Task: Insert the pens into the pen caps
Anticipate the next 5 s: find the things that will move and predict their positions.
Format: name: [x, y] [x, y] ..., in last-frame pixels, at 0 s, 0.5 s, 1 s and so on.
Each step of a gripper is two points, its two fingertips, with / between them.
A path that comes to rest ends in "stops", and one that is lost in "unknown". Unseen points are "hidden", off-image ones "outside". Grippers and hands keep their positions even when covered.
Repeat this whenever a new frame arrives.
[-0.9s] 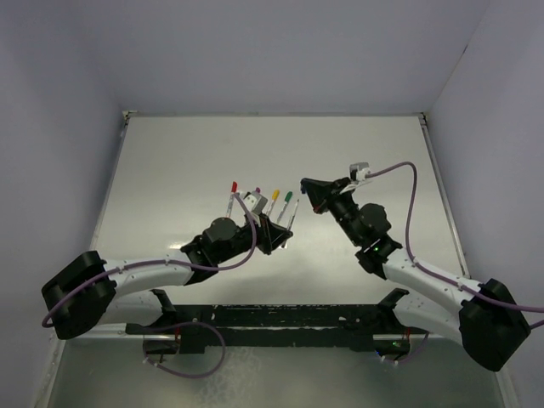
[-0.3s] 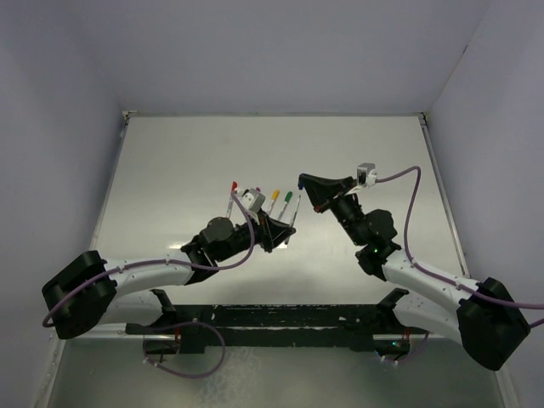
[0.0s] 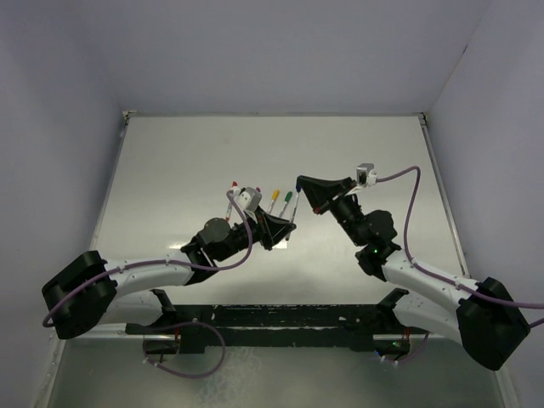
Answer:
white pen body: [293, 216] [292, 216] [292, 216] [290, 216] [287, 214] [283, 213] [281, 213] [280, 211] [279, 210] [276, 212] [275, 212]
blue pen cap: [298, 185] [299, 185] [298, 186] [296, 188] [290, 192] [284, 193] [282, 193] stops
robot's left gripper: [294, 223]/[295, 224] [292, 224]/[293, 225] [292, 224]/[293, 225] [291, 223]/[292, 224] [289, 220]/[290, 221] [285, 218]/[286, 219] [284, 217]/[285, 218] [282, 213]/[283, 214] [282, 213]/[283, 213] [274, 209]/[275, 210] [274, 219]/[275, 219]
robot's right gripper: [301, 177]/[301, 177] [301, 177]/[302, 177] [300, 178]/[300, 178] [298, 180]/[299, 179] [290, 186]/[291, 186] [283, 188]/[283, 188] [281, 190]/[282, 189] [279, 189]/[279, 189] [275, 189]/[275, 188] [271, 192]/[276, 187] [292, 185]/[304, 179]

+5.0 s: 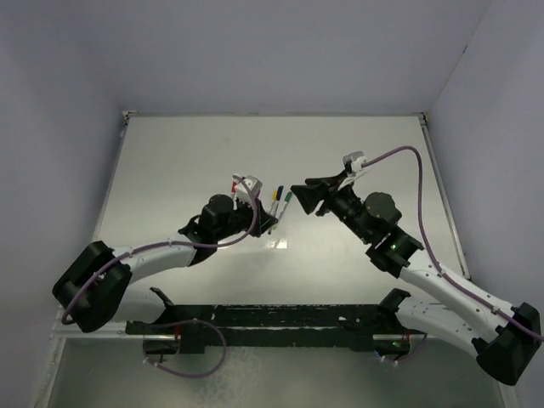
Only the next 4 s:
white pen body: [275, 212] [300, 207] [300, 212] [303, 214] stops
blue pen cap: [280, 192] [307, 191] [307, 196] hidden [313, 201] stops
robot's left gripper: [276, 218]/[277, 219] [299, 215]/[300, 215] [297, 218]/[298, 218] [297, 216]/[303, 219] [297, 215]/[306, 219] [284, 192]/[296, 198] [214, 192]/[228, 193] [188, 196]/[216, 193] [178, 197]/[206, 192]
robot's right gripper: [293, 185]/[306, 179] [313, 194]/[328, 192] [334, 200]/[351, 204] [336, 204]/[353, 209] [335, 205]/[352, 209] [350, 200]/[366, 207] [390, 193]/[404, 204] [401, 188]/[413, 201] [400, 189]/[413, 203]

